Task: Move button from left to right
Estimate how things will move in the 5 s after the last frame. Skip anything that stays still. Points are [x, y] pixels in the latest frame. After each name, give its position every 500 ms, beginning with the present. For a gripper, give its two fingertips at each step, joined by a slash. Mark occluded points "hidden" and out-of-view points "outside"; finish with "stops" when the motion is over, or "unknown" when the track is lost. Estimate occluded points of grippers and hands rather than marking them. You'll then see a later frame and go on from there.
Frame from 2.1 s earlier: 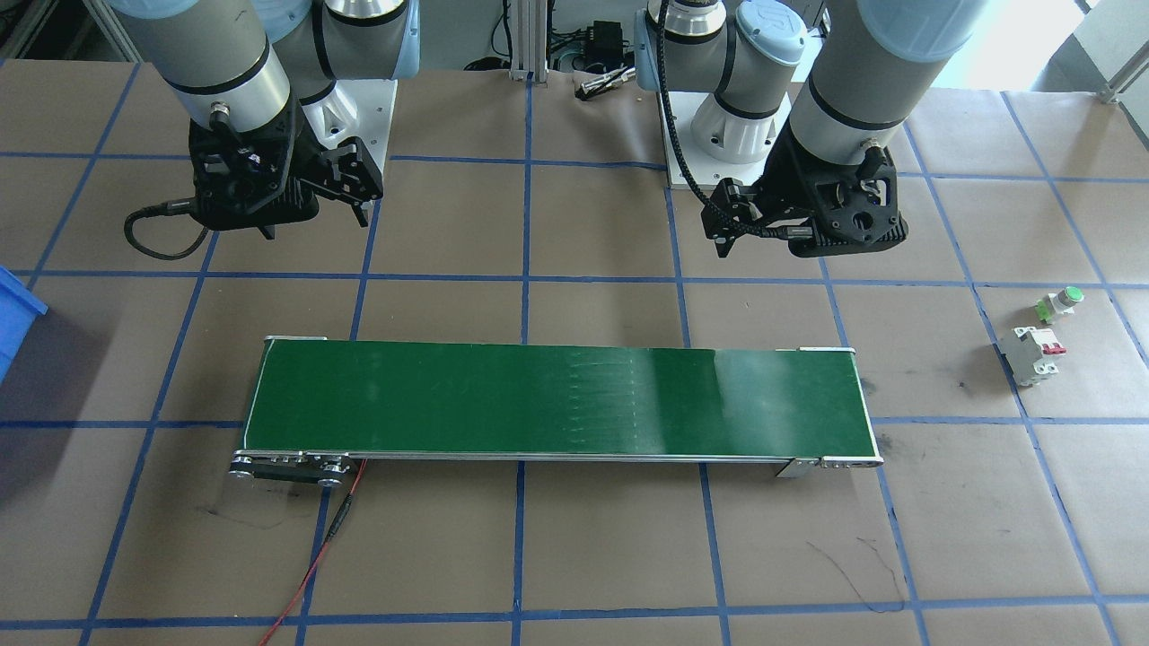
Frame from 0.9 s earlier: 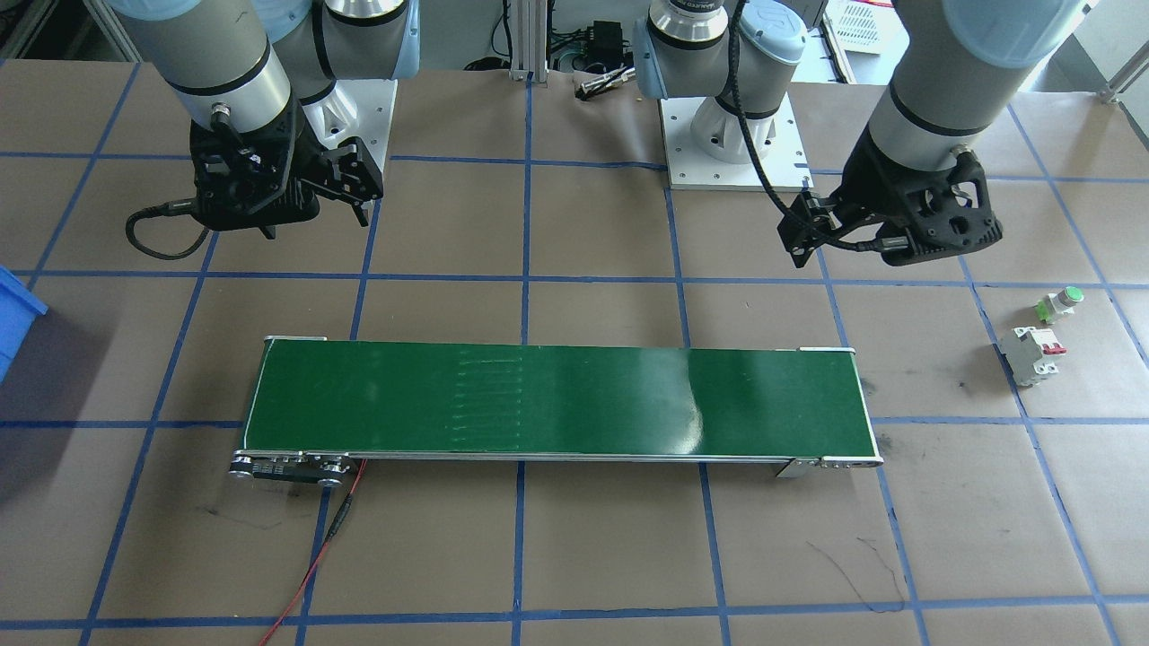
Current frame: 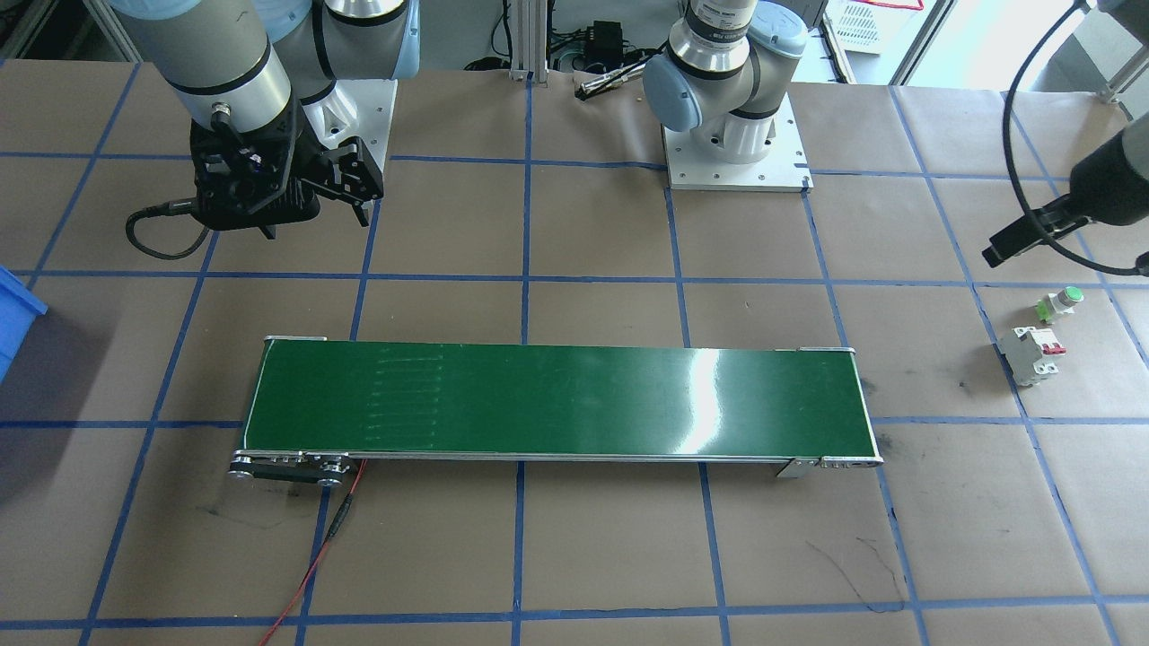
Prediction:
green push button: [1059, 303] [1059, 303] [1059, 303] [1059, 303] [1059, 303] [1059, 303] [1061, 302] [1065, 300] [1073, 303] [1083, 309] [1053, 322]
right gripper: outside outside outside outside outside [1040, 310]/[1066, 305] [1043, 308]/[1070, 303] [1048, 305]/[1075, 301] [1057, 308]/[1083, 304] [1068, 316]/[1093, 310] [1038, 329]/[1059, 328]

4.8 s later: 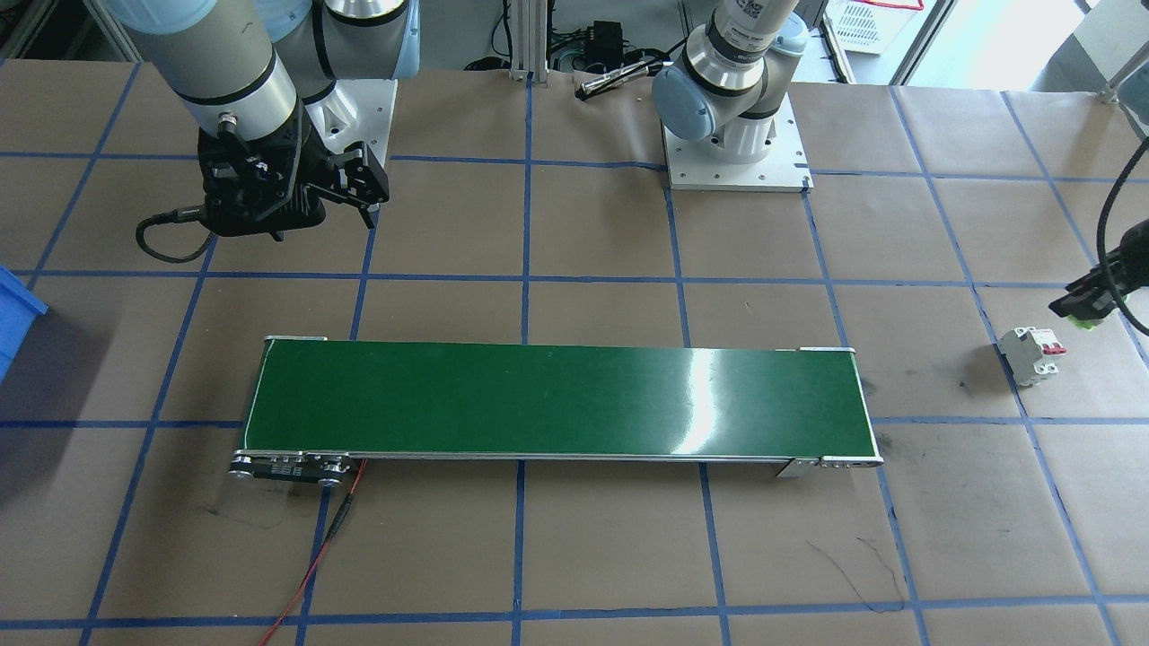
green push button: [1090, 312] [995, 337] [900, 363] [827, 382] [805, 386] [771, 388] [727, 389] [682, 389] [632, 389] [583, 388] [535, 387]
left gripper: [372, 228]/[278, 240] [372, 228]/[278, 240] [372, 228]/[278, 240] [372, 228]/[278, 240] [372, 228]/[278, 240] [372, 228]/[278, 240] [372, 228]/[278, 240] [372, 239]/[280, 251] [383, 294]/[301, 313] [398, 349]/[326, 374] [418, 356]/[346, 381]
right gripper: [1075, 321]/[1099, 314] [980, 342]/[997, 349] [885, 362]/[896, 384] [810, 377]/[818, 409] [787, 380]/[796, 409] [771, 372]/[783, 414] [761, 356]/[778, 424] [818, 329]/[817, 410] [796, 300]/[832, 317] [761, 272]/[837, 226] [730, 253]/[815, 229]

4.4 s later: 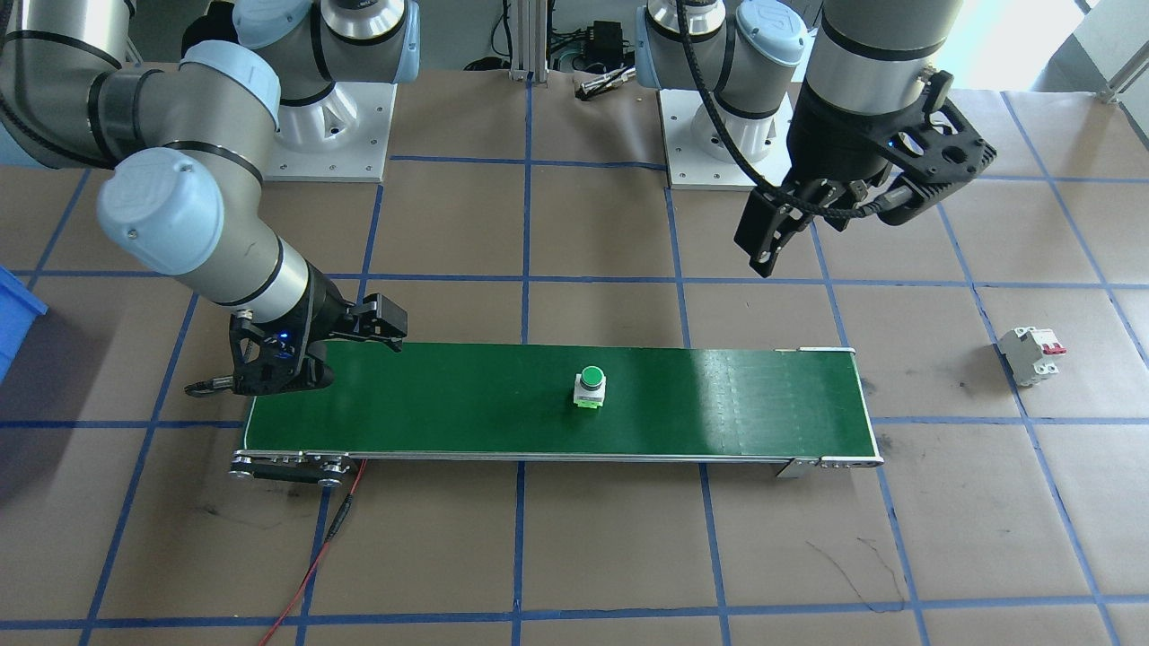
green push button: [589, 388] [542, 387] [494, 386] [447, 386] [402, 389] [312, 381] [123, 347] [0, 325] hidden hidden hidden
left gripper: [395, 348]/[323, 373] [416, 355]/[343, 380] [436, 363]/[363, 387] [454, 370]/[382, 393] [417, 386]/[366, 405] [330, 385]/[298, 400] [136, 347]/[118, 361] [9, 323]/[0, 336] outside outside outside
right gripper: [765, 275]/[840, 226] [734, 256]/[818, 229] [704, 237]/[795, 231] [675, 219]/[774, 233] stops

